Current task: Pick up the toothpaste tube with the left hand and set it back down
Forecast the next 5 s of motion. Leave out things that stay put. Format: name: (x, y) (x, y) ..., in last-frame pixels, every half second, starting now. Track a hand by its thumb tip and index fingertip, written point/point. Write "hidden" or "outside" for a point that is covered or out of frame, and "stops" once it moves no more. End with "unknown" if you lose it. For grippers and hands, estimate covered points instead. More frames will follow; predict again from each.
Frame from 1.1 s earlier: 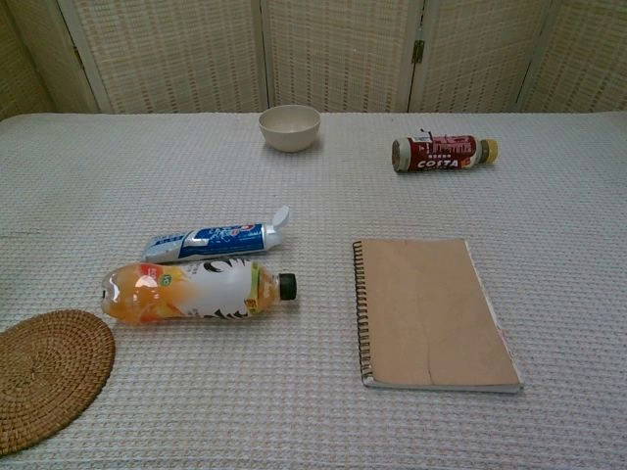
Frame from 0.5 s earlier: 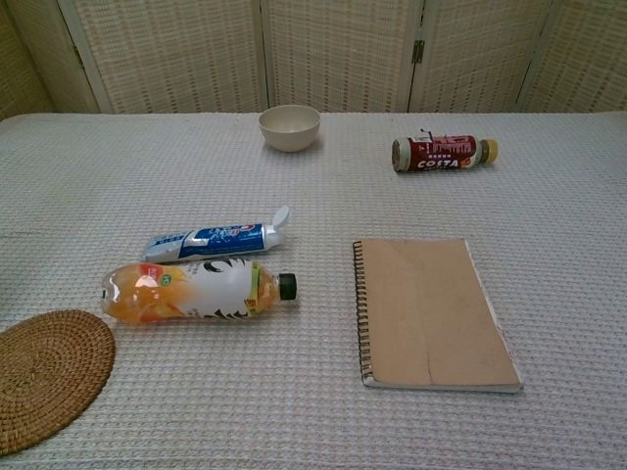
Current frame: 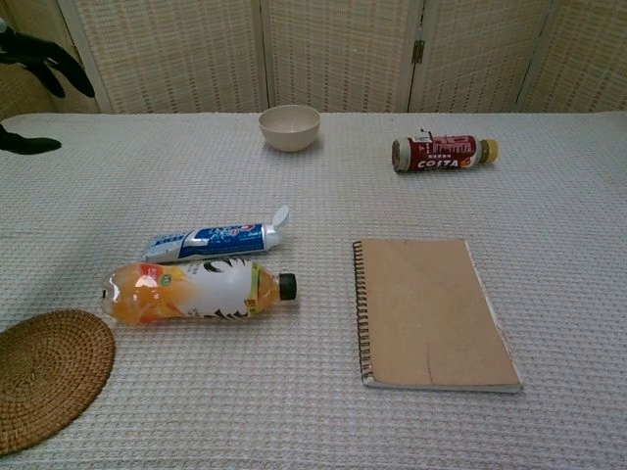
blue and white toothpaste tube: (215, 241) (215, 241) (215, 241) (215, 241) (212, 239) (207, 237) (205, 237) (210, 232) (227, 197) (268, 176) (303, 180)
left robot hand: (60, 145)/(93, 95) (163, 187)/(197, 134) (205, 232)/(242, 171) (214, 251)/(249, 191) (200, 249)/(229, 201) (185, 240)/(205, 209) (184, 243)/(198, 219) (191, 239)/(199, 218) (208, 209)/(210, 187) (243, 192)/(244, 165) (274, 198)/(276, 168)

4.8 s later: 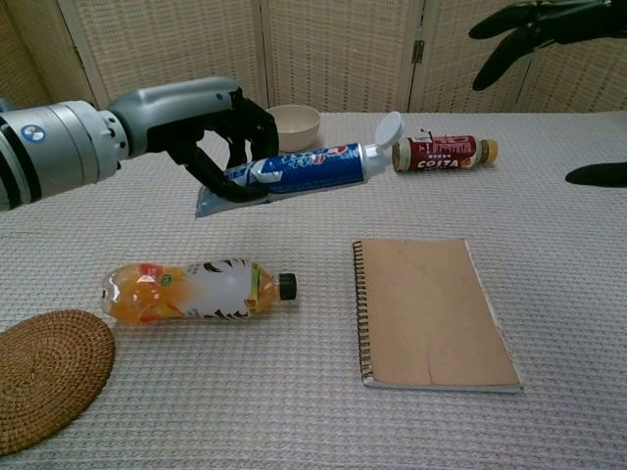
blue and white toothpaste tube: (297, 173) (313, 191) (313, 186) (323, 178) (342, 163) (357, 149) (362, 140) (351, 135) (350, 127) (317, 171) (264, 200)
left robot hand: (267, 192)/(268, 162) (284, 208)/(287, 177) (282, 205)/(285, 174) (291, 201)/(292, 167) (306, 191)/(303, 157) (319, 182)/(315, 146) (323, 176)/(319, 139) (319, 171)/(315, 131) (319, 163)/(316, 123) (294, 196)/(295, 160) (250, 213)/(252, 186)
right robot hand: (567, 178)/(475, 88) (479, 200)/(400, 121) (506, 214)/(432, 143) (501, 222)/(429, 143) (492, 162)/(420, 34) (416, 80)/(362, 4) (390, 55)/(348, 0) (362, 18)/(333, 0) (377, 0)/(335, 0) (443, 0)/(407, 0) (520, 13)/(472, 0)

